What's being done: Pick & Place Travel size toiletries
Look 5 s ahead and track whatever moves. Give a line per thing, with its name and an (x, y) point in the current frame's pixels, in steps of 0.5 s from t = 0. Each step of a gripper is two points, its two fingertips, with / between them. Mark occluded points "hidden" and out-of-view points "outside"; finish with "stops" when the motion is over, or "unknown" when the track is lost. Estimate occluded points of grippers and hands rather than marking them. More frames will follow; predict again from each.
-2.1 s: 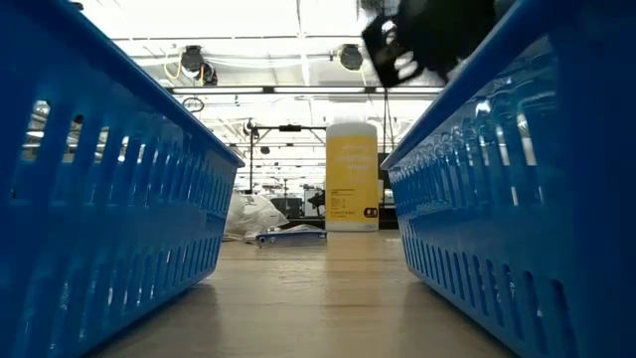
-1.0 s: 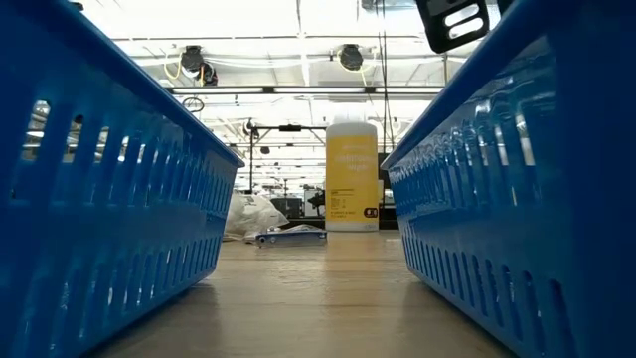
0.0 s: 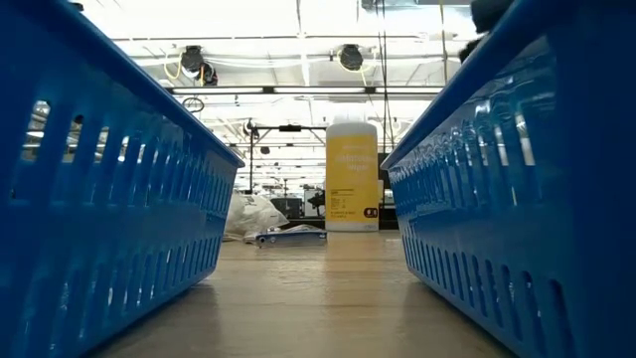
left gripper: outside outside outside outside (75, 164)/(111, 164) (116, 206)/(155, 203) (152, 234)/(185, 232) (169, 239)/(184, 237) (141, 191)/(153, 189) (126, 58)/(140, 53) (93, 73)/(119, 67)

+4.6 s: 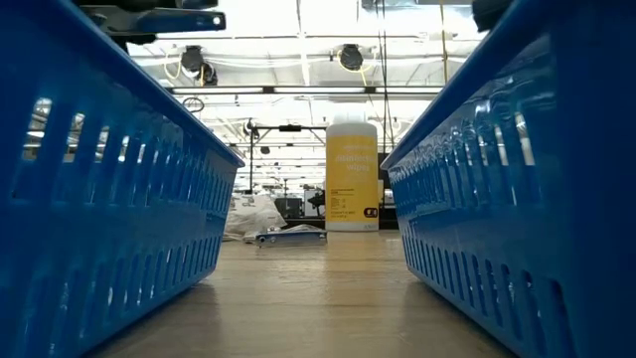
left gripper: (124, 28)/(139, 22) (86, 84)/(114, 79) (66, 135)/(106, 130) (124, 162)/(162, 158) (182, 189)/(219, 185) (200, 207)/(231, 205) (207, 223)/(231, 222) (215, 238)/(231, 239) (200, 220)/(213, 221) (175, 193)/(188, 193) (132, 162)/(148, 162)

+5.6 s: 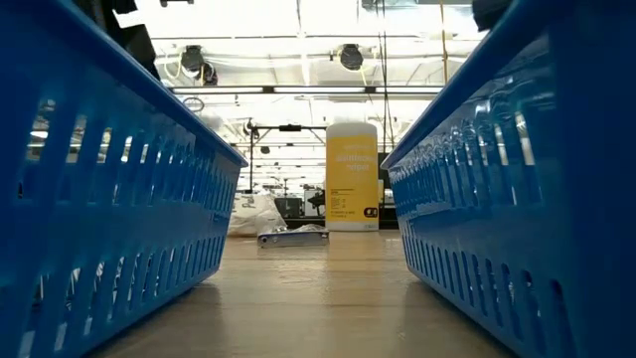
plastic-wrapped nail clipper: hidden hidden hidden hidden hidden (258, 237) (258, 237) (225, 199) (164, 49) (104, 40) hidden
left gripper: (79, 124)/(99, 124) (163, 134)/(203, 137) (265, 159)/(287, 154) (269, 200)/(296, 197) (256, 234)/(289, 234) (247, 237)/(266, 238) (249, 236)/(262, 239) (219, 198)/(230, 200) (154, 44)/(169, 44) (86, 46)/(104, 46) (81, 104)/(102, 104)

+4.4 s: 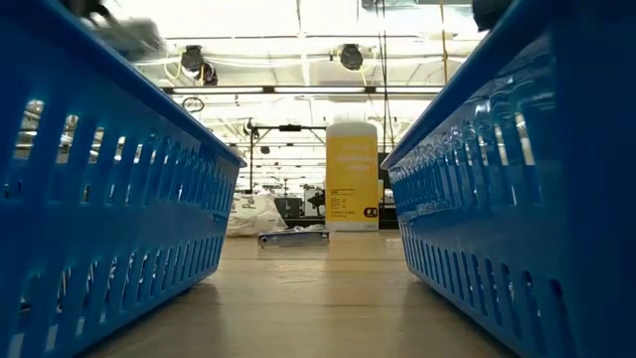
silver nail clipper: (293, 239) (293, 239) (293, 239) (293, 239) (293, 239) (293, 239) (293, 239) (293, 239) (297, 239) (292, 239) (267, 166)
left gripper: (87, 35)/(104, 35) (82, 93)/(102, 93) (77, 151)/(100, 151) (72, 177)/(108, 176) (73, 170)/(117, 167) (134, 157)/(170, 152) (232, 145)/(254, 136) (297, 183)/(310, 175) (314, 238)/(322, 231) (315, 247)/(319, 240) (292, 173)/(302, 167)

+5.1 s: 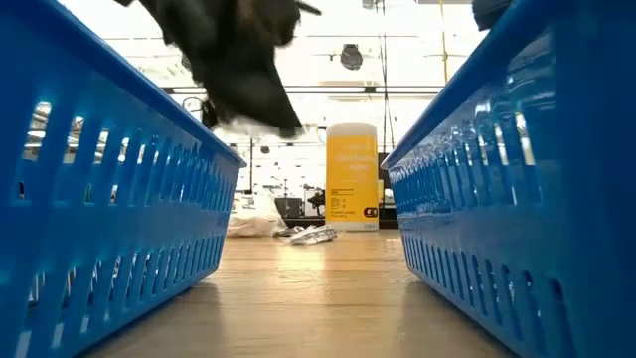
silver nail clipper: (260, 129) (134, 6) hidden hidden hidden hidden hidden hidden hidden hidden hidden
left gripper: (289, 136)/(301, 130) (154, 3)/(174, 8) (104, 169)/(124, 167) (119, 174)/(144, 171) (134, 179)/(164, 175) (149, 184)/(184, 179) (211, 188)/(242, 181) (273, 192)/(301, 184) (305, 218)/(329, 213) (310, 231)/(326, 229) (314, 228)/(324, 226)

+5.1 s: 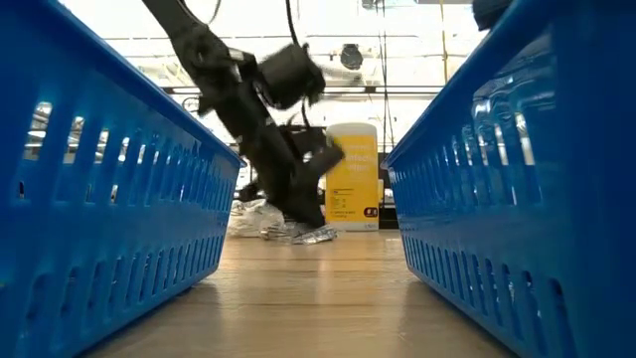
silver nail clipper: (302, 228) (281, 72) hidden hidden hidden hidden hidden hidden hidden hidden hidden
plastic-wrapped nail clipper: (282, 233) (282, 233) (282, 233) (282, 233) (284, 233) (285, 234) (286, 235) (269, 235) (212, 106) (143, 85) (101, 141)
left gripper: (314, 228)/(324, 225) (303, 78)/(320, 70) outside outside outside outside (272, 238)/(297, 237) (262, 236)/(275, 238) (205, 104)/(219, 106) (108, 82)/(125, 82) (85, 144)/(104, 144)

